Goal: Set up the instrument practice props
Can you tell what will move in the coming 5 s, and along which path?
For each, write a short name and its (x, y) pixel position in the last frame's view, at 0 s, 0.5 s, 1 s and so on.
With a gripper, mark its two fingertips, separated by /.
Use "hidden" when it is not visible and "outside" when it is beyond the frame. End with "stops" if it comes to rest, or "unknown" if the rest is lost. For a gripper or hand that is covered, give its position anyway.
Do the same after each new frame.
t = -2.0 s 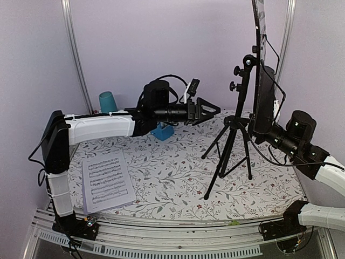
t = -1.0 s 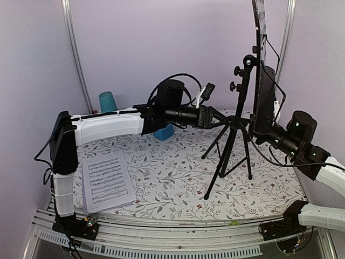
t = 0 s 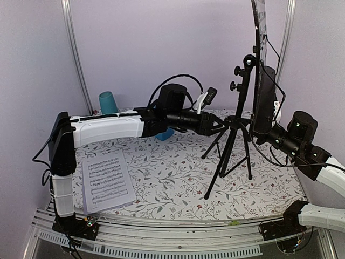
robot's left gripper: (222, 125)/(227, 126) (218, 126)/(225, 127) (217, 119)/(225, 121) (218, 117)/(226, 119) (219, 114)/(227, 117) (221, 112)/(229, 116) (219, 112)/(228, 116) (220, 111)/(229, 116) (219, 112)/(229, 117) (221, 118)/(231, 124) (218, 122)/(228, 126)

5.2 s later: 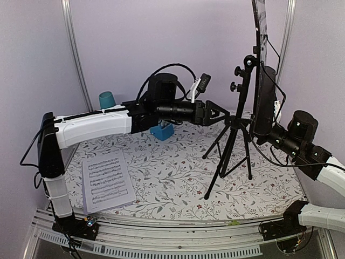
black music stand: (247, 100) (247, 100) (247, 100) (247, 100) (247, 100) (246, 99) (245, 98) (244, 97) (244, 95) stops
robot's left gripper: (220, 114)/(229, 116) (222, 121)/(230, 120) (222, 123)/(229, 124) (222, 125)/(228, 125) (223, 121)/(227, 123) (227, 119)/(229, 121) (222, 116)/(224, 121) stops
robot's right gripper: (238, 121)/(252, 116) (238, 121)/(252, 116) (238, 121)/(252, 116) (238, 121)/(252, 117) (238, 121)/(252, 117) (238, 122)/(252, 117) (237, 125)/(250, 120) (236, 128)/(250, 123) (240, 118)/(254, 114) (235, 108)/(248, 101) (239, 132)/(253, 121)

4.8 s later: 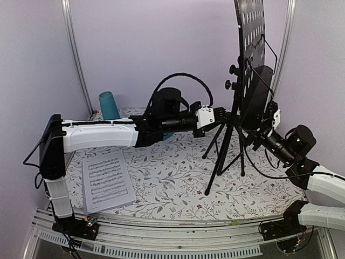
black music stand: (244, 93) (244, 93) (245, 94) (249, 94) (255, 92) (254, 92) (254, 92) (254, 92) (255, 92) (253, 92) (244, 92)
robot's left gripper: (224, 115)/(225, 121) (224, 115)/(225, 121) (225, 116)/(226, 122) (227, 117)/(228, 124) (223, 112)/(228, 132) (218, 121)/(224, 132) (222, 166)/(230, 174) (227, 166)/(228, 167) (217, 169)/(218, 170) (213, 167)/(214, 169) (210, 168)/(211, 169)
robot's right gripper: (235, 123)/(249, 111) (239, 139)/(252, 132) (239, 137)/(247, 133) (242, 139)/(244, 137) (247, 135)/(249, 134) (246, 136)/(248, 134) (246, 136)/(248, 134) (245, 134)/(248, 133) (242, 135)/(244, 134) stops

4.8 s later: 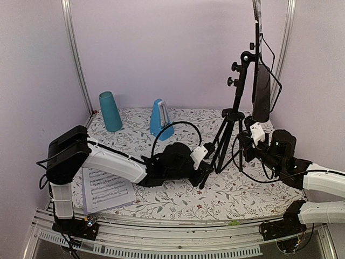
black music stand: (244, 92) (245, 93) (242, 92) (242, 91) (241, 91) (242, 92) (243, 89) (245, 87) (244, 86) (239, 83) (236, 81)
robot's left gripper: (210, 168)/(211, 169) (210, 170)/(211, 171) (209, 170)/(210, 171) (209, 170)/(210, 171) (209, 170)/(210, 171) (209, 170)/(210, 171) (208, 170)/(209, 172) (206, 173)/(207, 174) stops
robot's right gripper: (240, 135)/(242, 134) (239, 137)/(243, 134) (241, 138)/(259, 129) (244, 151)/(263, 145) (239, 136)/(258, 126) (232, 134)/(241, 128) (235, 135)/(237, 133) (237, 139)/(239, 137) (235, 144)/(249, 134) (241, 115)/(257, 105) (230, 112)/(243, 103)

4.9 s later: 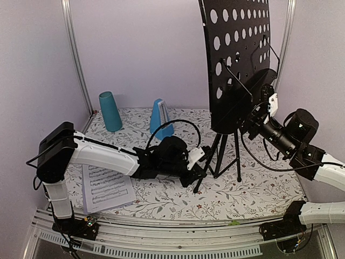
black music stand: (236, 81) (236, 81) (236, 80) (235, 81) (234, 79) (237, 77) (237, 76) (230, 79) (227, 80) (226, 80) (223, 79)
robot's left gripper: (203, 173)/(204, 175) (203, 173)/(204, 175) (203, 173)/(204, 175) (202, 174)/(203, 176) (200, 174)/(200, 175) (199, 174)/(200, 175) (197, 173)/(198, 175) (195, 175)/(196, 177) (195, 177)/(196, 178) (184, 175)/(191, 186) (177, 119)/(187, 129)
robot's right gripper: (231, 109)/(243, 100) (230, 124)/(241, 115) (226, 117)/(234, 112) (230, 120)/(237, 116) (227, 137)/(236, 132) (228, 145)/(236, 141) (232, 147)/(234, 145) (229, 149)/(231, 147) (232, 136)/(243, 127) (229, 121)/(242, 111) (222, 112)/(235, 102)

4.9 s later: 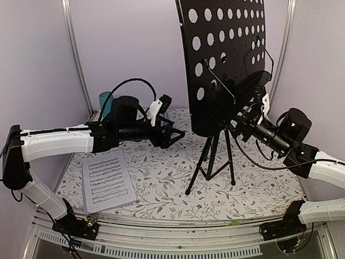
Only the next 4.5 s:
black music stand: (223, 79) (222, 79) (226, 79) (231, 79) (233, 79) (238, 84) (240, 89) (221, 74) (219, 70) (217, 70)
robot's left gripper: (174, 125)/(185, 135) (196, 106)/(202, 116) (202, 104)/(206, 117) (204, 90)/(205, 106) (225, 109)/(224, 120) (236, 96)/(235, 106) (244, 99)/(246, 102) (201, 91)/(206, 92) (202, 84)/(207, 85) (197, 84)/(203, 85)
robot's right gripper: (222, 113)/(235, 102) (222, 107)/(234, 99) (234, 104)/(247, 99) (240, 109)/(252, 108) (239, 117)/(254, 113) (231, 121)/(248, 115) (241, 114)/(258, 109) (236, 124)/(252, 117) (225, 146)/(238, 135) (204, 143)/(216, 132)

